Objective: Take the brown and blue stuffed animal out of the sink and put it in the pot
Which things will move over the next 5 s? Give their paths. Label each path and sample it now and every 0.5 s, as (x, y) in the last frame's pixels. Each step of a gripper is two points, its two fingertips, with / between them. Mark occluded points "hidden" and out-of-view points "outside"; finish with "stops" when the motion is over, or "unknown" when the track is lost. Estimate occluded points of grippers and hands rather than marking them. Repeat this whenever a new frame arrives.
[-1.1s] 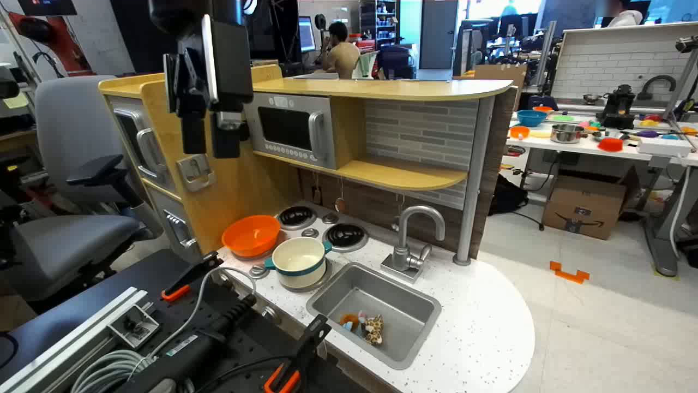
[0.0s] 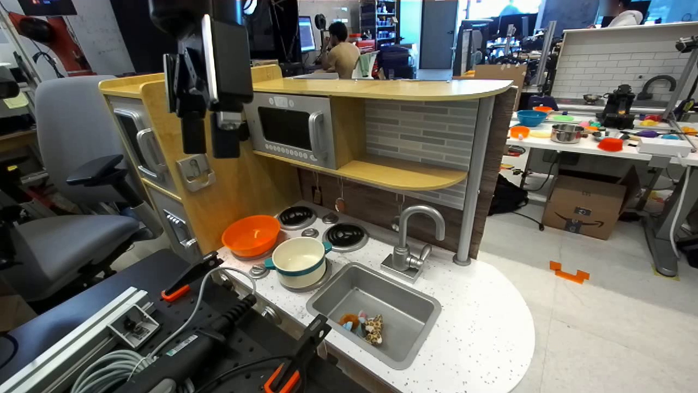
brown and blue stuffed animal: (353, 323) (353, 323) (353, 323) (353, 323) (353, 323) (353, 323) (353, 323) (353, 323) (353, 323) (352, 322) (356, 304)
gripper: (227, 157)/(198, 154) (229, 157)/(199, 154) (261, 183)/(230, 174) (314, 245)/(280, 226) (352, 272)/(314, 255) (376, 287)/(336, 274) (371, 305)/(333, 296) (377, 310)/(340, 303) (371, 320)/(334, 314) (358, 322)/(340, 319) (360, 304)/(356, 304)

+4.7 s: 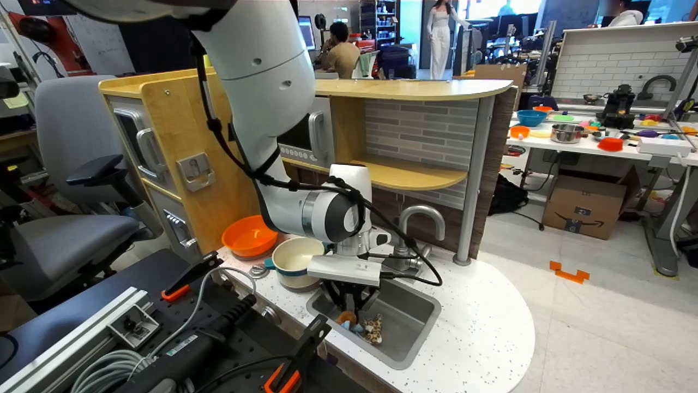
brown and blue stuffed animal: (351, 321) (358, 295) (348, 273) (333, 251) (316, 245) (299, 240) (282, 235) (288, 237) (297, 251) (304, 263) (304, 263)
gripper: (356, 321)/(345, 319) (363, 295)/(360, 295) (354, 279)/(351, 279) (338, 251)/(335, 251) (311, 238)/(308, 238) (289, 230)/(286, 229) (288, 235)/(286, 235) (295, 238)/(293, 238) (301, 237)/(284, 235) (307, 230)/(276, 227) (309, 214)/(277, 210)

